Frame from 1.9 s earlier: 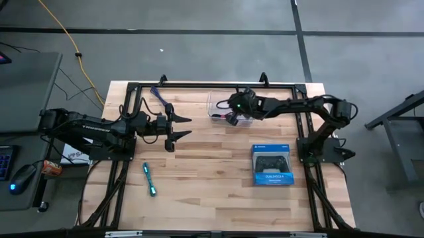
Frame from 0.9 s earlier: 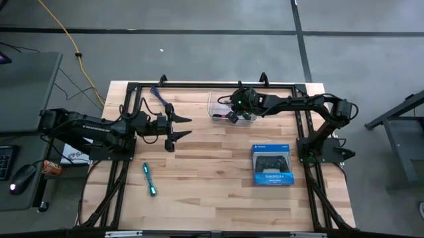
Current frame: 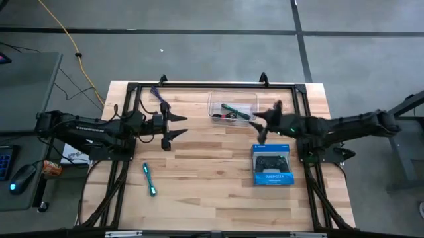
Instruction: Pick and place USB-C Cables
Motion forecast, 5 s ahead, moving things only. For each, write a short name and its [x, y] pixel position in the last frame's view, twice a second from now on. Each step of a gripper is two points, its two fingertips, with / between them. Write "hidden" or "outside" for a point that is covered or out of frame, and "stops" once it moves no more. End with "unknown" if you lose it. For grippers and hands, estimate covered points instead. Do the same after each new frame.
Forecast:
robot's left gripper: [187, 119]/[188, 129] [188, 119]/[188, 129] [187, 118]/[189, 128] [183, 108]/[187, 116] [160, 92]/[166, 93] [159, 100]/[163, 99] [159, 98]/[163, 97] [159, 99]/[162, 98] [163, 101]/[165, 100] [161, 107]/[163, 106] [162, 105]/[162, 105]
robot's right gripper: [248, 121]/[252, 114] [254, 130]/[256, 123] stops

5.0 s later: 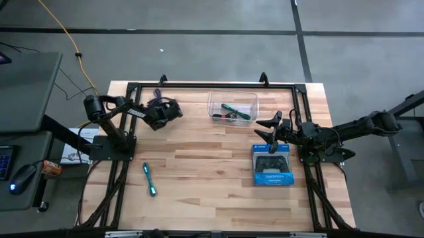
purple coiled cable: [162, 101] [165, 95] [192, 93] [200, 109] [207, 105] [214, 100] [225, 93] [239, 100] [239, 106] [234, 105] [233, 108]
robot's left gripper: [162, 105]/[162, 105] [166, 99]/[166, 99] [195, 100]/[195, 100] [191, 115]/[191, 115] [189, 113]/[189, 113] [189, 112]/[189, 112] [219, 97]/[219, 97] [233, 103]/[233, 103] [233, 107]/[233, 107] [228, 108]/[228, 108] [230, 106]/[230, 106]

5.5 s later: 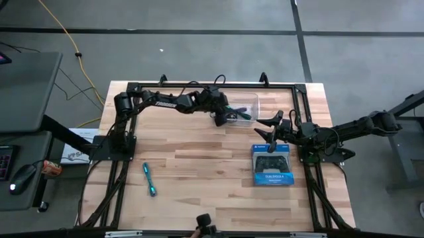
teal coiled cable: [149, 179] [149, 179] [149, 179] [149, 179] [149, 179] [149, 179] [149, 179] [149, 179] [154, 178] [161, 177] [169, 169]
robot's left gripper: [229, 106]/[230, 109] [217, 95]/[219, 101] [192, 115]/[193, 121] [187, 123]/[186, 130] [187, 129]/[185, 136] [173, 166]/[167, 170] [167, 189]/[163, 195] [152, 187]/[147, 192] [152, 182]/[147, 186] [152, 182]/[149, 184] [175, 165]/[175, 165]

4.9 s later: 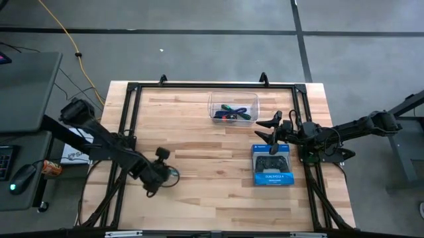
green coiled cable: [237, 112] [237, 112] [237, 112] [237, 112] [237, 112] [234, 111] [231, 109] [227, 108] stops
purple coiled cable: [231, 112] [231, 112] [231, 112] [231, 112] [231, 112] [228, 111] [225, 110] [223, 109] stops
teal coiled cable: [166, 176] [183, 139] [195, 120] [195, 121] [221, 108] [225, 104] [222, 102] [219, 101] [220, 102] stops
clear plastic container: [234, 108] [234, 108] [234, 108] [234, 108] [234, 108] [231, 107] [228, 106] [225, 104] stops
robot's left gripper: [167, 171]/[167, 171] [202, 126]/[202, 126] [198, 119]/[198, 119] [198, 120]/[198, 120] [221, 107]/[221, 107] [243, 101]/[243, 101] [237, 104]/[237, 104] [223, 99]/[223, 99] [223, 101]/[223, 103] [222, 96]/[225, 102] [223, 104]/[224, 110]

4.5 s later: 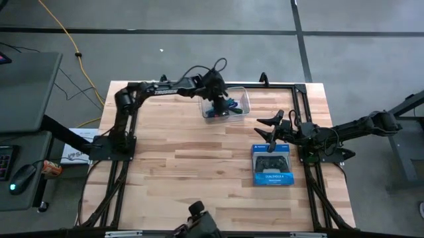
robot's left gripper: [222, 96]/[225, 102] [223, 104]/[224, 110] [190, 124]/[189, 130] [177, 130]/[176, 136] [165, 135]/[165, 135] [166, 137]/[166, 137] [167, 131]/[167, 131] stops
robot's right gripper: [254, 128]/[256, 120] [254, 127]/[257, 119] [255, 127]/[257, 119] [255, 127]/[257, 120] [255, 128]/[257, 120] [255, 128]/[257, 120] [259, 121]/[259, 121] [268, 126]/[268, 126] [267, 131]/[267, 131] stops

